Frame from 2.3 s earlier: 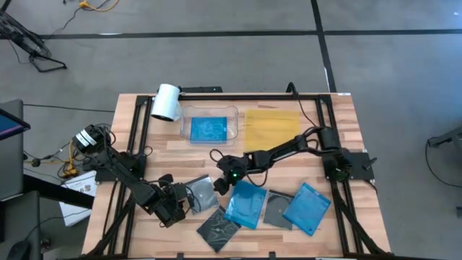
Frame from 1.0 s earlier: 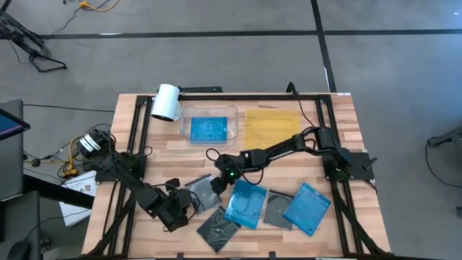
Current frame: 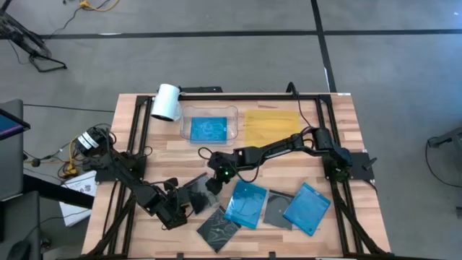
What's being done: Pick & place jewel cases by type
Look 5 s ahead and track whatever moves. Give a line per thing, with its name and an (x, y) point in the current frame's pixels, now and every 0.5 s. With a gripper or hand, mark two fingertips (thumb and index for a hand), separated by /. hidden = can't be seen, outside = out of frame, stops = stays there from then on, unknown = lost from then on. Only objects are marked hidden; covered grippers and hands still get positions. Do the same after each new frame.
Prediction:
robot's right gripper: (208, 191)/(213, 186) (209, 194)/(213, 188) (209, 196)/(212, 190) (207, 194)/(211, 188) (207, 196)/(211, 190) (204, 199)/(205, 192) (204, 196)/(207, 189) (205, 195)/(207, 189) (203, 194)/(204, 191) (201, 195)/(202, 190) (199, 195)/(200, 189)

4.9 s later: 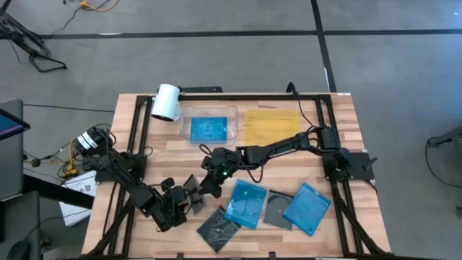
black CD jewel case: (193, 194) (195, 191) (197, 189) (200, 187) (203, 187) (203, 188) stops
robot's right gripper: (199, 195)/(200, 189) (197, 195)/(198, 188) (199, 192)/(201, 186) (202, 186)/(205, 180) (204, 185)/(205, 181) (204, 186)/(206, 183) (207, 188)/(208, 185) stops

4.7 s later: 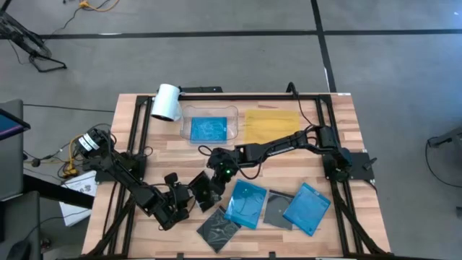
black CD jewel case: (204, 191) (205, 191) (206, 190) (207, 190) (207, 190) (206, 184) (205, 178) (204, 173) (212, 160) (225, 150) (249, 139)
robot's left gripper: (191, 189)/(193, 196) (191, 189)/(193, 196) (191, 189)/(193, 196) (190, 186)/(192, 192) (188, 183)/(190, 189) (175, 179)/(178, 185) stops
robot's right gripper: (210, 190)/(211, 188) (210, 189)/(211, 187) (213, 186)/(214, 184) (214, 186)/(215, 184) (213, 186)/(214, 184) (211, 183)/(212, 182) (210, 178)/(210, 178) (212, 170)/(212, 169) (220, 157)/(220, 157) (232, 150)/(232, 149) (251, 137)/(252, 137)

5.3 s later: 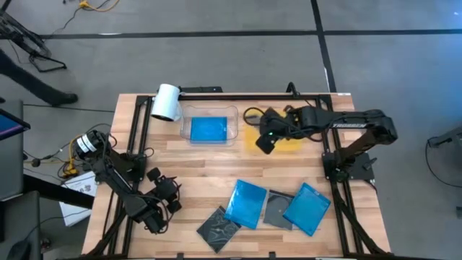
hand on the left: outside (40, 69)/(42, 74) (139, 45)/(140, 50) (190, 49)/(189, 54) (279, 33)/(278, 38) (348, 39)/(346, 45) (432, 79)/(433, 84) outside outside outside outside
hand on the right: outside (69, 17)/(74, 17) outside outside (276, 10)/(280, 11) (363, 25)/(369, 27) (438, 76)/(443, 82) outside outside outside outside
robot's right gripper: (267, 129)/(267, 128) (277, 126)/(277, 125) (277, 130)/(277, 130) (272, 136)/(273, 135) (270, 138)/(271, 137) (272, 142)/(272, 141) (272, 143)/(272, 142) (271, 140)/(271, 139) (271, 141)/(271, 137) (272, 142)/(272, 135) (272, 137)/(273, 131)

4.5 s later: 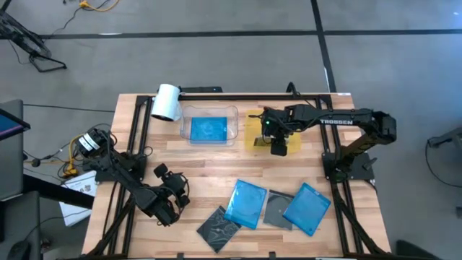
robot's left gripper: (183, 174)/(186, 179) (183, 174)/(187, 179) (183, 174)/(187, 179) (183, 174)/(187, 180) (183, 174)/(187, 180) (192, 180)/(195, 186) (215, 191)/(216, 198) (223, 194)/(224, 200) (227, 199)/(229, 204) (229, 199)/(233, 205) (231, 200)/(235, 205)
robot's right gripper: (272, 142)/(272, 135) (272, 137)/(273, 131) (269, 135)/(270, 128) (268, 135)/(269, 129) (267, 132)/(269, 126) (258, 156)/(260, 148) (255, 186)/(256, 179) (258, 198)/(258, 192) stops

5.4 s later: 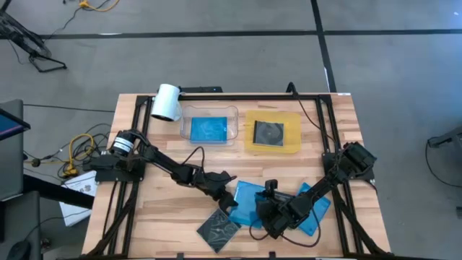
robot's right gripper: (256, 199)/(256, 194) (257, 198)/(258, 193) (265, 204)/(266, 200) (269, 202)/(270, 198) (266, 203)/(266, 199) (263, 202)/(263, 198) (260, 204)/(260, 199) (258, 203)/(258, 199) (257, 202)/(257, 197) (258, 199)/(258, 195) (261, 199)/(262, 194)

